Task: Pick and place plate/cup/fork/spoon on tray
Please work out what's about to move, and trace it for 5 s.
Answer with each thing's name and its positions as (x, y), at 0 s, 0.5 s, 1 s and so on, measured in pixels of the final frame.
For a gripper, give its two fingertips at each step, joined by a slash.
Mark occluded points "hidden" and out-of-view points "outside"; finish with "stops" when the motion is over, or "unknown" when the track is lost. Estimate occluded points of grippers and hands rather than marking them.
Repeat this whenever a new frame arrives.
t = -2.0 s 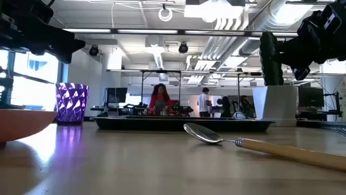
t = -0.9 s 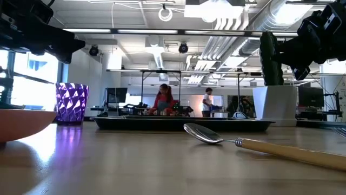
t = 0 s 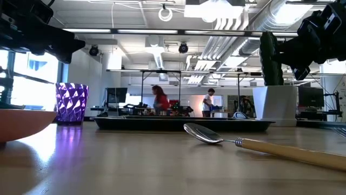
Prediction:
robot's right gripper: (274, 52)/(271, 59) (274, 52)/(271, 59) (274, 52)/(271, 59) (274, 52)/(271, 59) (273, 45)/(270, 53) (276, 7)/(271, 19) outside/(276, 1) (272, 9)/(278, 20) (315, 35)/(331, 43) outside outside

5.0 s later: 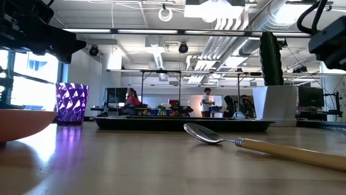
fork with wooden handle: (341, 132) (341, 132) (341, 132) (337, 129) (318, 115) (269, 80) (252, 79) (235, 79) (234, 89) (237, 107) (238, 115)
robot's left gripper: (86, 44)/(77, 37) (86, 44)/(77, 37) (88, 44)/(80, 38) (88, 45)/(80, 38) (88, 45)/(80, 38) (88, 45)/(80, 38) (88, 45)/(80, 38) (88, 44)/(80, 38) (89, 46)/(82, 38) stops
robot's right gripper: outside outside outside outside outside (252, 77)/(254, 79) (217, 67)/(219, 68) (224, 75)/(225, 75) (229, 87)/(230, 87) (235, 106)/(236, 107) (237, 119)/(239, 120)

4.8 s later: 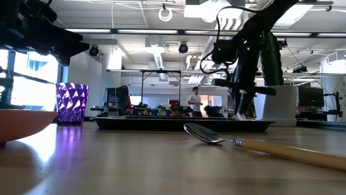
robot's left gripper: (90, 46)/(84, 39) (90, 46)/(85, 39) (90, 46)/(85, 39) (90, 46)/(84, 39) (91, 42)/(85, 34) (92, 25)/(88, 16) outside outside (95, 0)/outside (94, 22)/(96, 17) (95, 57)/(99, 54)
robot's right gripper: (236, 115)/(237, 116) (239, 124)/(240, 124) (238, 125)/(242, 126) (236, 122)/(242, 122) (229, 104)/(235, 105) (206, 78)/(211, 80) (191, 50)/(197, 52) (182, 19)/(186, 22) (187, 16)/(192, 20) (197, 22)/(202, 25) (197, 22)/(201, 25)

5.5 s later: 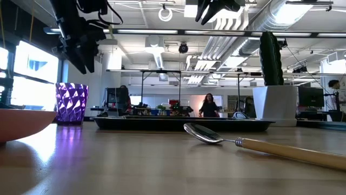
purple faceted cup: (71, 103) (71, 103) (71, 103) (73, 102) (90, 86) (122, 60) (137, 61) (137, 82) (135, 98) (132, 105) (132, 105)
robot's left gripper: (85, 73)/(92, 72) (80, 84)/(87, 84) (79, 93)/(84, 95) (82, 95)/(82, 95) (94, 79)/(94, 79) (133, 42)/(133, 42) (138, 53)/(138, 53) (138, 77)/(138, 77) (135, 93)/(135, 93) (133, 97)/(133, 97) (134, 97)/(133, 97)

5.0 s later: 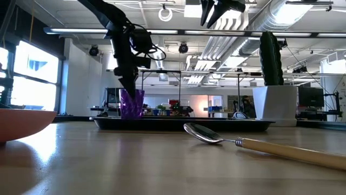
robot's left gripper: (134, 97)/(133, 97) (137, 96)/(136, 96) (140, 95)/(140, 95) (139, 95)/(139, 96) (141, 92)/(141, 92) (137, 75)/(138, 74) (111, 57)/(112, 55) (98, 23)/(100, 20) (84, 12)/(84, 6) (78, 21)/(77, 16) (77, 24)/(76, 19)
robot's right gripper: (202, 26)/(207, 28) (202, 26)/(207, 28) (202, 26)/(207, 28) (202, 26)/(207, 28) (202, 26)/(207, 28) (201, 25)/(206, 28) (199, 18)/(204, 21) (197, 4)/(201, 9) outside outside (94, 7)/(103, 17)

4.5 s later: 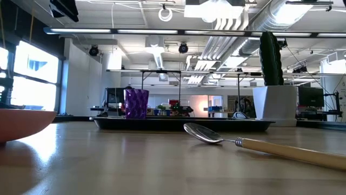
salmon pink plate: (23, 124) (23, 124) (23, 124) (23, 124) (23, 124) (23, 124) (28, 125) (35, 126) (41, 120) (54, 83) (90, 76)
robot's right gripper: outside (94, 7)/(103, 17) (82, 57)/(93, 67) (53, 78)/(73, 93) (57, 85)/(76, 97) (50, 102)/(70, 114) (53, 123)/(75, 133) (66, 130)/(80, 137) (74, 133)/(74, 133) (103, 87)/(103, 87) (145, 64)/(145, 64)

